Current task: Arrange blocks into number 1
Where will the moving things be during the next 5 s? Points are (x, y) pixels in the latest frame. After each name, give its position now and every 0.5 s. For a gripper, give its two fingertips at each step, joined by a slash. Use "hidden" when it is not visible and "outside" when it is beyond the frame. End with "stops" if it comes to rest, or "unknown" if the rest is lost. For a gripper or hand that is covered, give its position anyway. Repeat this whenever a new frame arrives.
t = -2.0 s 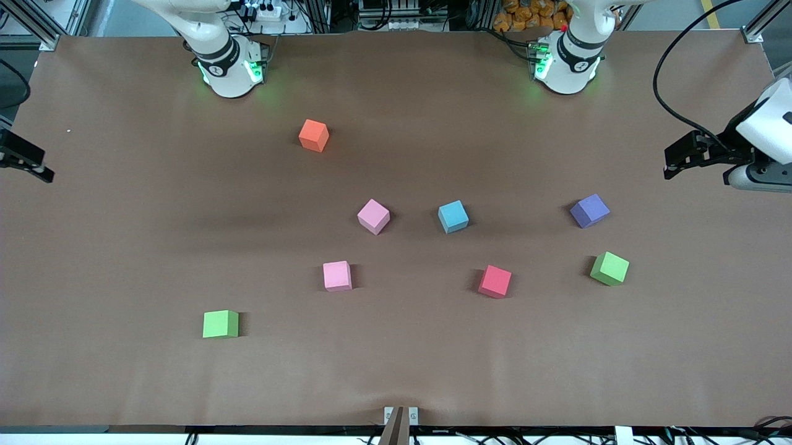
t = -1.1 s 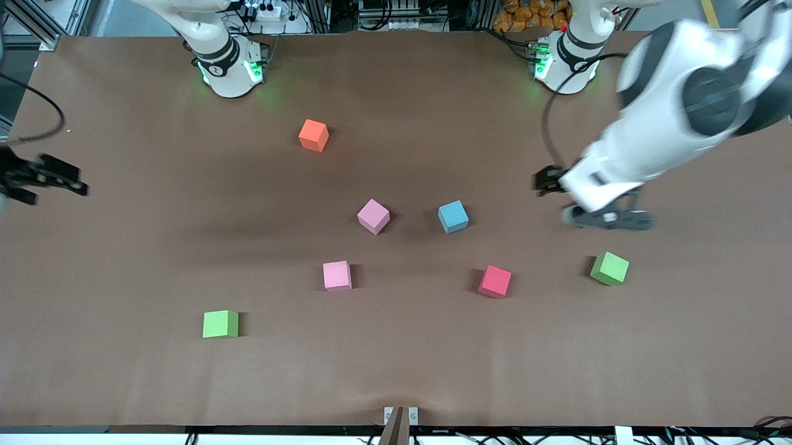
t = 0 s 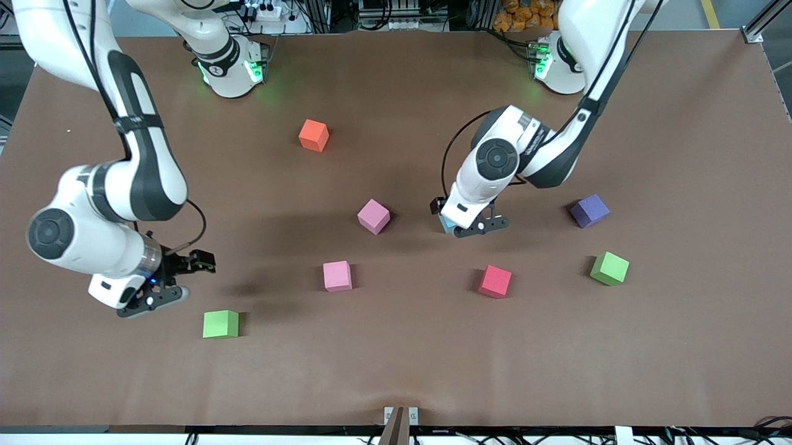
light blue cube: (453, 216) hidden hidden hidden (400, 145) (390, 137) (389, 135) (387, 132) hidden hidden hidden
green cube: (220, 324) (220, 324) (220, 324) (220, 324) (220, 324) (217, 321) (215, 280) (260, 242) (306, 217) (313, 198) (293, 193)
robot's left gripper: (440, 213)/(473, 205) (437, 222)/(466, 213) (436, 217)/(454, 210) (414, 184)/(433, 181) (389, 139)/(407, 139) (380, 132)/(397, 131) (375, 128)/(398, 126) (358, 145)/(390, 146) (358, 180)/(390, 191) (352, 194)/(382, 208) (355, 200)/(384, 215)
robot's right gripper: (175, 282)/(211, 270) (187, 313)/(223, 301) (197, 328)/(232, 318) (197, 328)/(232, 318) (201, 329)/(232, 321) (203, 324)/(226, 319) (193, 289)/(216, 283) (246, 243)/(270, 238) (306, 216)/(329, 213) (300, 201)/(323, 199) (282, 195)/(305, 192)

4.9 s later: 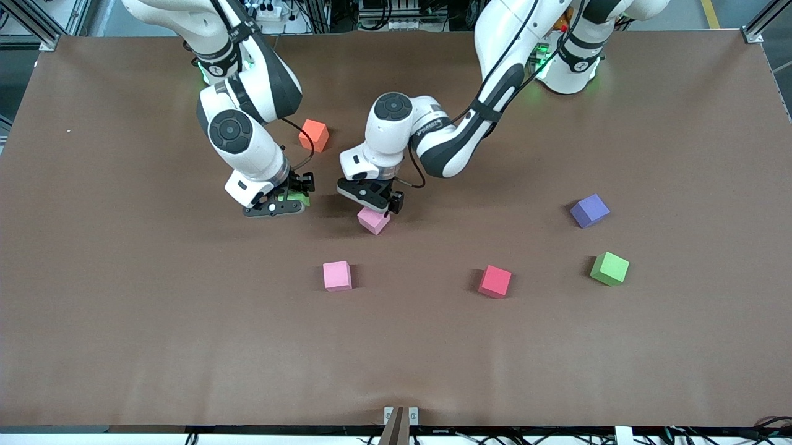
green cube: (293, 194) (292, 188) (322, 150) (351, 112) (367, 103) (381, 100) (384, 106) (384, 113) (386, 114) stops
pink cube: (374, 216) (375, 217) (399, 237) (424, 258) (462, 262) (489, 262) (491, 256) (489, 253) (486, 250) stops
robot's left gripper: (355, 199)/(384, 214) (358, 204)/(385, 219) (371, 218)/(390, 227) (409, 251)/(431, 256) (449, 255)/(473, 257) (475, 259)/(500, 261) (478, 253)/(502, 254) (475, 250)/(499, 252) (472, 249)/(497, 251) stops
robot's right gripper: (282, 195)/(305, 193) (280, 188)/(303, 186) (296, 155)/(318, 151) (339, 112)/(361, 109) (360, 93)/(381, 93) (371, 99)/(391, 98) (375, 105)/(394, 104) (374, 111)/(393, 111) (376, 111)/(395, 111) (378, 114)/(397, 114) (378, 114)/(407, 116)

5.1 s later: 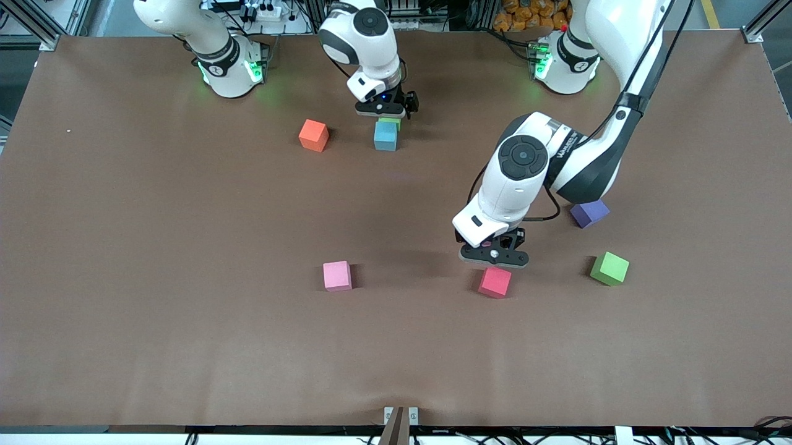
pink cube: (483, 248) (480, 247) (455, 234) (410, 205) (394, 189) (390, 179) (387, 170) (384, 165) stops
pink cube: (337, 276) (337, 276) (337, 276) (337, 276) (337, 276) (337, 276) (337, 276) (337, 276) (336, 275) (331, 264) (331, 251)
robot's left gripper: (469, 247)/(493, 251) (467, 246)/(491, 250) (440, 231)/(464, 233) (392, 197)/(414, 198) (378, 183)/(398, 181) (377, 173)/(397, 171) (373, 166)/(392, 165) (372, 163)/(392, 162) stops
robot's right gripper: (378, 114)/(408, 116) (343, 148)/(375, 151) (312, 212)/(347, 212) (273, 270)/(309, 266) (269, 277)/(305, 270) (299, 274)/(334, 264) (317, 275)/(349, 265) (323, 280)/(355, 269) (328, 283)/(348, 276) (323, 265)/(344, 261) (311, 244)/(332, 241)

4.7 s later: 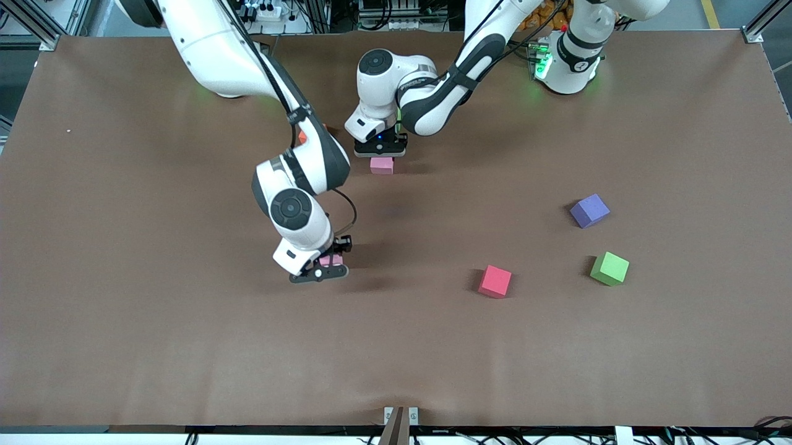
pink cube: (329, 260) (332, 245) (336, 230) (341, 223) (360, 207) (378, 191) (386, 184) (386, 181) stops
robot's left gripper: (371, 158)/(390, 158) (367, 157)/(394, 156) (367, 153)/(400, 152) (396, 170)/(432, 172) (455, 213)/(493, 221) (464, 244)/(501, 253) (474, 266)/(510, 277) (478, 270)/(514, 281) (480, 274)/(514, 286) (476, 275)/(509, 287) (480, 280)/(506, 290)
robot's right gripper: (317, 255)/(338, 252) (315, 235)/(336, 233) (324, 224)/(345, 224) (328, 221)/(348, 221) (351, 205)/(371, 206) (367, 191)/(386, 192) (372, 185)/(391, 186) (373, 181)/(392, 181) (372, 176)/(393, 177) (363, 177)/(394, 180) (318, 208)/(351, 211)

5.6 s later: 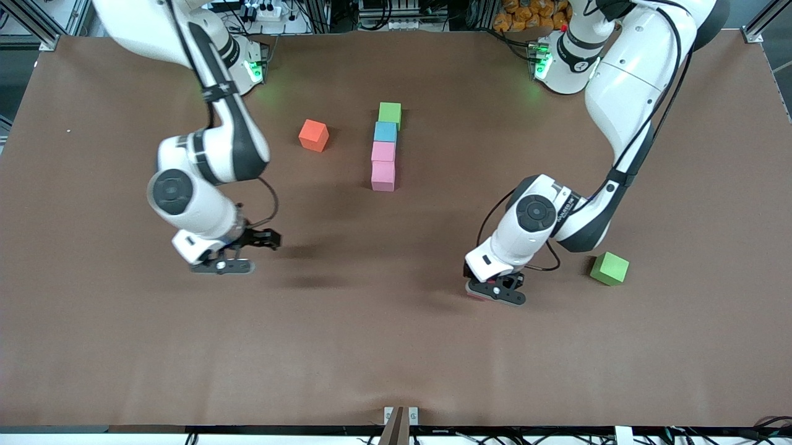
red cube: (486, 284) (446, 267) (416, 254) (400, 231) (390, 213) (386, 203) (384, 197) (384, 197) (384, 197) hidden hidden
robot's left gripper: (472, 284)/(492, 290) (432, 269)/(452, 272) (402, 254)/(422, 254) (390, 230)/(409, 228) (379, 212)/(398, 213) (375, 203)/(394, 203) (372, 198)/(391, 198) (373, 197)/(391, 198) (365, 193)/(395, 193) (363, 202)/(396, 201) (387, 223)/(426, 219)
robot's right gripper: (237, 246)/(273, 246) (202, 244)/(239, 243) (182, 236)/(219, 235) (125, 211)/(164, 205) (63, 178)/(107, 173) outside/(55, 148) (22, 160)/(78, 155) (31, 168)/(86, 163) (50, 177)/(101, 170) (53, 170)/(103, 163) (36, 151)/(87, 144)

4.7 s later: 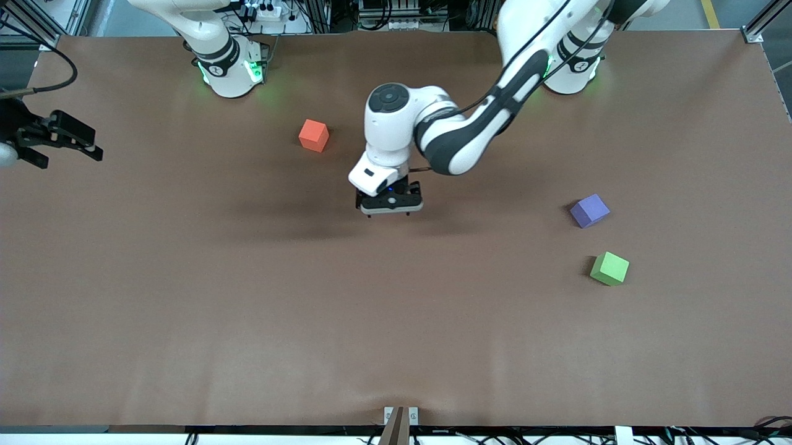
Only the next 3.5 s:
robot's left gripper: (370, 215)/(405, 213) (401, 224)/(442, 221) (458, 225)/(503, 221) (528, 223)/(577, 227) (624, 188)/(674, 198) (659, 163)/(711, 173) (673, 157)/(727, 166) (668, 149)/(724, 158)
robot's right gripper: (50, 163)/(100, 156) (29, 140)/(80, 135) (28, 138)/(78, 133) (40, 141)/(90, 135) (38, 140)/(89, 134) (34, 140)/(84, 134) stops

